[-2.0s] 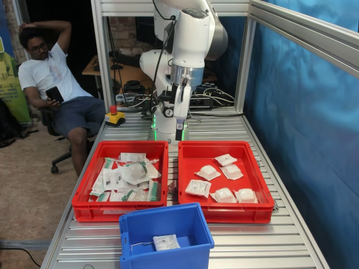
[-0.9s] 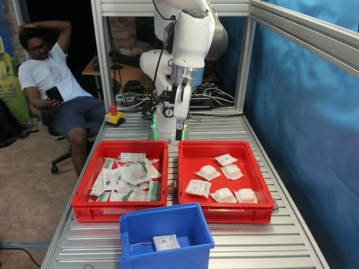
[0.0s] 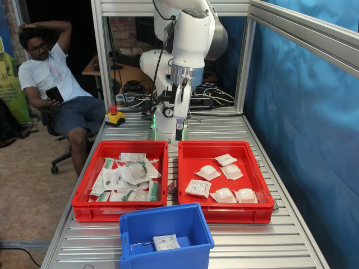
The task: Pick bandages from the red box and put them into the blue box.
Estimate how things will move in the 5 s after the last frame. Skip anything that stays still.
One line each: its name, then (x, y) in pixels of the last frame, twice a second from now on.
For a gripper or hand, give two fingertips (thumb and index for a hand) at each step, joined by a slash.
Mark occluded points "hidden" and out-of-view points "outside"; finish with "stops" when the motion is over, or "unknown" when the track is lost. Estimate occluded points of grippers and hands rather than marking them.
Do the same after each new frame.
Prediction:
robot gripper: (178, 140)/(179, 129) (178, 140)/(179, 129) (178, 140)/(179, 129) (182, 151)/(183, 138) (186, 161)/(186, 148) (190, 171)/(190, 157) (190, 180)/(191, 165) (192, 184)/(192, 169) (193, 186)/(193, 171) stops

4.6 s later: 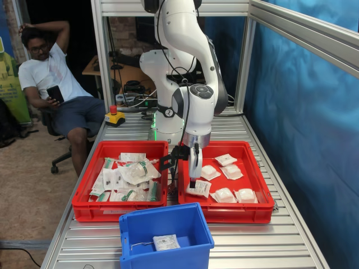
robot gripper: (192, 188)/(192, 173) (196, 188)/(195, 172) (199, 187)/(198, 172) (202, 188)/(200, 173) (203, 193)/(200, 178) (202, 198)/(199, 183) (201, 201)/(199, 185) (201, 200)/(199, 186) (200, 197)/(199, 189) (200, 196)/(199, 190) (199, 193)/(199, 188)

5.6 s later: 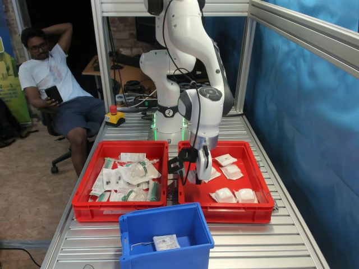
white bandage packet with printed label: (198, 177) (193, 157) (183, 145) (172, 153) (164, 166) (160, 181) (156, 196) (155, 209) (154, 223) (153, 236) (150, 253)
robot gripper: (199, 184)/(198, 179) (193, 165)/(193, 161) (183, 154)/(184, 150) (172, 162)/(173, 158) (163, 176)/(165, 172) (159, 192)/(161, 187) (155, 207)/(157, 202) (154, 207)/(157, 201) (153, 208)/(158, 200) (152, 208)/(158, 200) (149, 212)/(160, 196)
human hand on the left: (49, 98)/(54, 100) (49, 98)/(54, 100) (47, 98)/(53, 100) (51, 101)/(56, 103) (62, 104)/(66, 106) (80, 107)/(83, 109) (98, 109)/(100, 112) (93, 112)/(95, 114) (88, 114)/(91, 116) (83, 116)/(86, 118) (83, 116)/(86, 118)

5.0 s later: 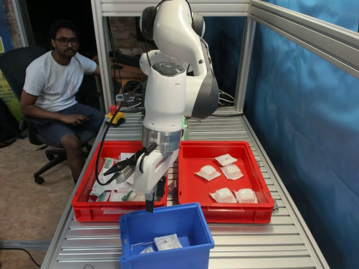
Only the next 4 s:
robot gripper: (149, 212)/(160, 196) (150, 213)/(162, 197) (151, 215)/(163, 198) (159, 201)/(169, 186) (167, 173)/(174, 160) (172, 154)/(178, 142) (178, 134)/(181, 124) (180, 124)/(183, 115) (181, 120)/(184, 112)

